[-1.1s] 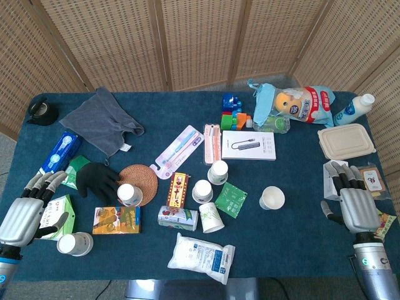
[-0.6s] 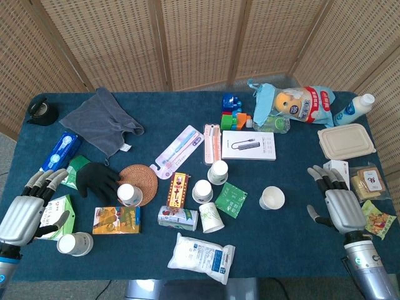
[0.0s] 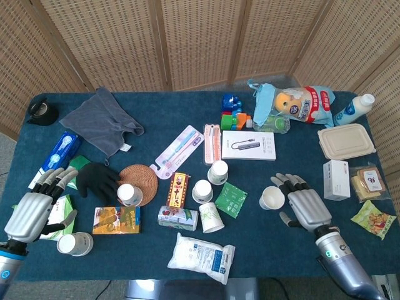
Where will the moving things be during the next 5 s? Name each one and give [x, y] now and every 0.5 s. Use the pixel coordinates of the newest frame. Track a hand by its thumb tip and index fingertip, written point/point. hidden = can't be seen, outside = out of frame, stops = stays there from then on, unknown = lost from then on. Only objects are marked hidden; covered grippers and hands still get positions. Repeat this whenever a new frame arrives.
white paper cup with blue print: [272, 198] [272, 198] [272, 198] [272, 198] [272, 198] [272, 197] [270, 190] [277, 186] [282, 189] [286, 192] [292, 194]
left robot hand: [76, 211]/[77, 172] [74, 211]/[76, 172] [74, 211]/[75, 172] [71, 212]/[72, 172] [69, 212]/[69, 173] stops
right robot hand: [281, 213]/[272, 178] [273, 214]/[261, 180] [273, 215]/[261, 182] [272, 213]/[262, 181] [271, 210]/[262, 181] [271, 205]/[266, 187] [271, 197]/[266, 179] [279, 192]/[274, 173] [284, 193]/[282, 170] [288, 196]/[288, 167] [291, 203]/[288, 171]

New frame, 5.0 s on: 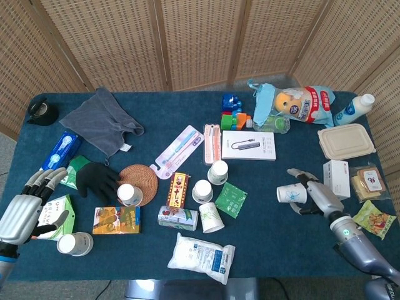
white paper cup with blue print: [292, 194] [292, 194] [292, 194] [292, 194] [292, 194] [291, 194] [290, 195] [277, 194] [271, 193] [274, 194] [283, 192]
left robot hand: [68, 211]/[66, 171] [66, 211]/[65, 172] [65, 212]/[63, 172] [64, 212]/[63, 172] [64, 212]/[63, 173] [64, 212]/[62, 173] [64, 212]/[62, 173] [62, 212]/[61, 173] [61, 212]/[59, 172] stops
right robot hand: [291, 203]/[288, 171] [297, 203]/[289, 171] [292, 206]/[284, 174] [290, 207]/[281, 176] [291, 208]/[282, 178] [290, 208]/[281, 180] [287, 205]/[282, 183] [274, 201]/[271, 182] [269, 199]/[266, 179] [273, 199]/[269, 180] [283, 196]/[279, 171]

